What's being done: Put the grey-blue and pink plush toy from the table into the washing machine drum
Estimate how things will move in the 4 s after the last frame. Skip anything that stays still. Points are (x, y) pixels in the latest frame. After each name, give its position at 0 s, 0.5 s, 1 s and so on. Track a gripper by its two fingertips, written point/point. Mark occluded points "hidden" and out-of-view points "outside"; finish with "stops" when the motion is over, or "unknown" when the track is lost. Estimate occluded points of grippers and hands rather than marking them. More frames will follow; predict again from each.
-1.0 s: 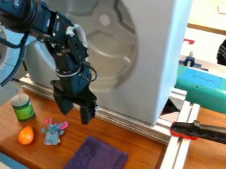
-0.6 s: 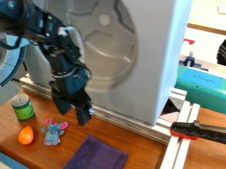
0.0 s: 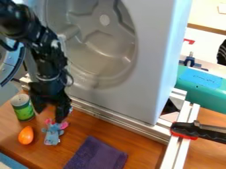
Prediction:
grey-blue and pink plush mouse: (54, 132) (54, 132) (54, 133) (59, 118) (73, 88) (94, 64) (100, 62) (101, 64) (104, 64)
black robot gripper: (39, 113)/(59, 122) (40, 125)/(58, 134) (43, 133)/(55, 138) (49, 121)/(58, 125) (65, 92)/(73, 95) (86, 68)/(93, 72) (91, 67)/(99, 70) (83, 66)/(97, 70) (76, 64)/(92, 68)

